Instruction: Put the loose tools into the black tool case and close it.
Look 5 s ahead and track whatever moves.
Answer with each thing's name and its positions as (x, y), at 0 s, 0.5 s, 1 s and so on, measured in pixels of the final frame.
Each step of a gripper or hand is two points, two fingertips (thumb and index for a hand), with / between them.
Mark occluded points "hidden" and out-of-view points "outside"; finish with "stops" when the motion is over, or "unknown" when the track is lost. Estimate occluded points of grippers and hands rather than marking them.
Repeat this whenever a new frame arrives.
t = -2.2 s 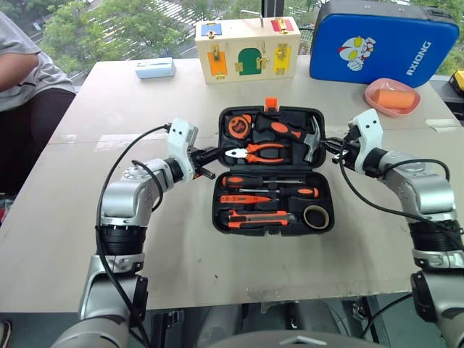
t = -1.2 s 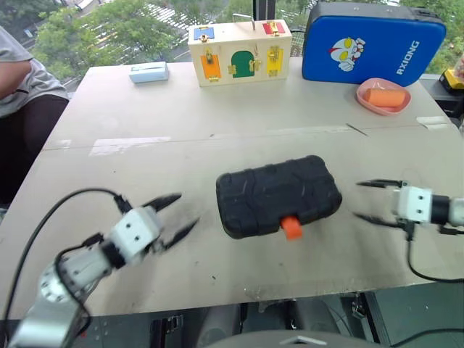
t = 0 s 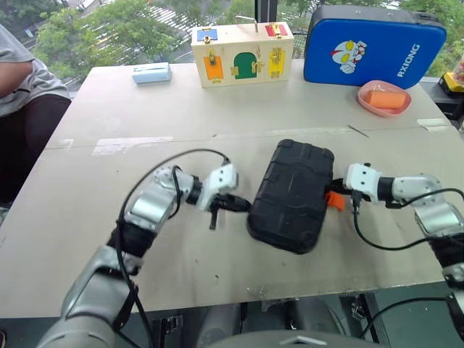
black tool case: (291, 196) (302, 197) (301, 197) (300, 196) (299, 198) (298, 199) (297, 199) (296, 199) stops
left gripper: (251, 204)/(251, 210) (270, 173)/(271, 176) (290, 181)/(291, 184) (298, 184)/(299, 188) (300, 184)/(299, 188) (299, 184)/(297, 188) (297, 184)/(296, 188) (296, 184)/(294, 188) (293, 183)/(292, 187) stops
right gripper: (328, 183)/(326, 188) (368, 176)/(367, 181) (350, 192)/(348, 197) (340, 199)/(338, 204) (326, 189)/(324, 194) (335, 189)/(334, 194) (340, 200)/(338, 204) (333, 204)/(331, 209) (331, 201)/(329, 206) (330, 197)/(328, 202) (342, 190)/(340, 205)
person's hand: outside (14, 114)/(21, 127) (24, 108)/(25, 117) (27, 107)/(27, 113) (29, 108)/(30, 115) (28, 110)/(31, 117) (27, 111)/(31, 119) (25, 112)/(29, 120) (20, 115)/(23, 123) (14, 119)/(19, 126) (20, 116)/(25, 124)

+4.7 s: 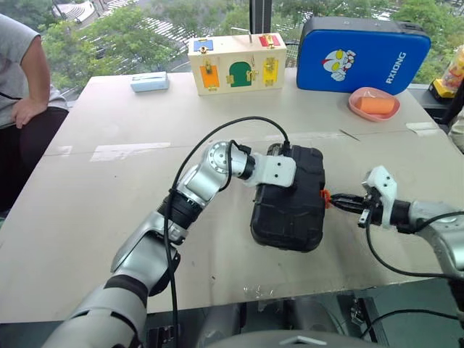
black tool case: (289, 198) (296, 200) stops
left gripper: (291, 183)/(289, 187) (294, 187)/(292, 191) (294, 188)/(293, 191) (295, 188)/(293, 192) (295, 188)/(294, 192) (294, 188)/(293, 192) (295, 188)/(293, 191) (297, 188)/(295, 191) (299, 187)/(297, 191) (302, 187)/(300, 191) (304, 188)/(303, 191)
right gripper: (330, 196)/(328, 201) (350, 186)/(348, 208) (347, 189)/(344, 208) (343, 192)/(340, 209) (343, 195)/(341, 209) (357, 204)/(356, 209) (344, 203)/(343, 208) (337, 202)/(337, 208) (338, 202)/(337, 209) (336, 200)/(336, 207) (330, 195)/(330, 202)
person's hand: (13, 120)/(17, 128) (25, 114)/(30, 122) (27, 113)/(31, 121) (29, 112)/(33, 120) (30, 111)/(35, 119) (29, 112)/(34, 120) (30, 112)/(35, 120) (31, 111)/(36, 119) (34, 110)/(39, 118) (29, 113)/(34, 120) (30, 113)/(34, 120)

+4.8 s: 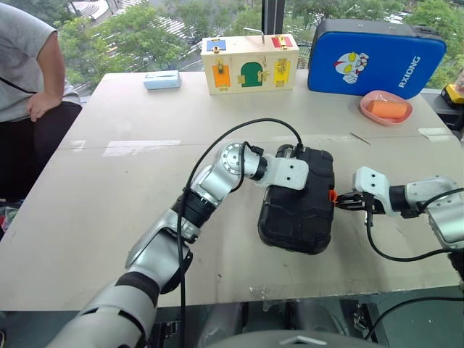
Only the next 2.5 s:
left gripper: (304, 187)/(302, 191) (305, 189)/(304, 192) (299, 187)/(298, 191) (296, 184)/(295, 187) (297, 182)/(296, 186) (267, 181)/(268, 195)
right gripper: (335, 198)/(334, 205) (323, 191)/(323, 197) (335, 192)/(335, 197) (340, 196)/(340, 202) (335, 200)/(334, 206) (354, 194)/(353, 209)
person's hand: (28, 114)/(33, 121) (33, 112)/(37, 120) (33, 112)/(38, 120) (30, 114)/(36, 122) (28, 115)/(33, 123) (17, 120)/(23, 128)

